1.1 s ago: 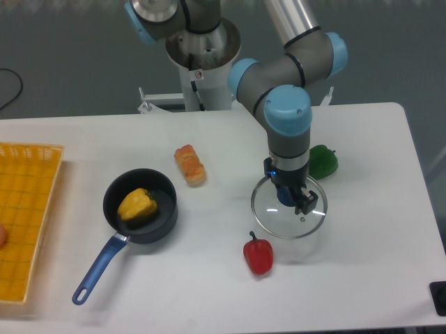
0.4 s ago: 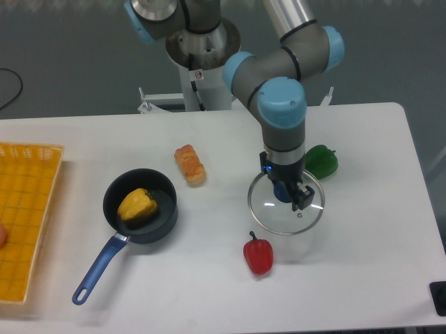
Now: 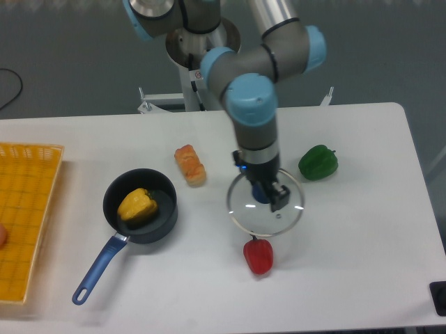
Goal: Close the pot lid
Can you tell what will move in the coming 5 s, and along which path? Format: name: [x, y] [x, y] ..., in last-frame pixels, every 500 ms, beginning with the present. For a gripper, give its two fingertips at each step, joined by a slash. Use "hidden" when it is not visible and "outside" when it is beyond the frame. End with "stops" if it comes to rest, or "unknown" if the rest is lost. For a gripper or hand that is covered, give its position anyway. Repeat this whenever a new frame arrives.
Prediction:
glass lid with blue knob: [266, 202] [206, 204] [163, 201] [145, 198] [140, 198] [138, 199] [139, 202] [141, 202] [149, 204] [155, 205] [155, 205]
dark saucepan with blue handle: [135, 214] [135, 214] [135, 214] [135, 214] [135, 214] [135, 214] [135, 214] [136, 215] [143, 214] [148, 214] [148, 214]
yellow bell pepper: [137, 205] [137, 205] [137, 205] [137, 205] [137, 205] [137, 206] [137, 207] [138, 207] [148, 208] [155, 207] [155, 207]
gripper: [277, 208]/[260, 191] [217, 212]/[202, 195] [162, 210]/[150, 193] [150, 206]/[139, 188] [142, 207]/[132, 189] [142, 208]/[132, 190] [145, 211]/[133, 193] [146, 213]/[130, 187] [176, 207]/[155, 184] [183, 201]/[163, 176] [193, 198]/[173, 173]

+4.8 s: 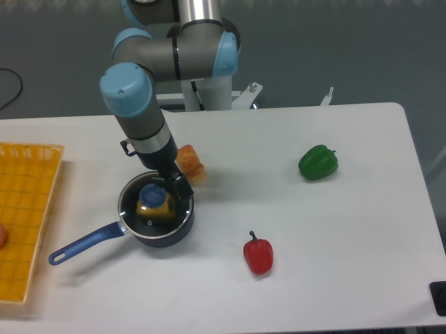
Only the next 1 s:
gripper: [184, 200]/[164, 175] [216, 195]/[195, 170] [260, 181]/[236, 156]

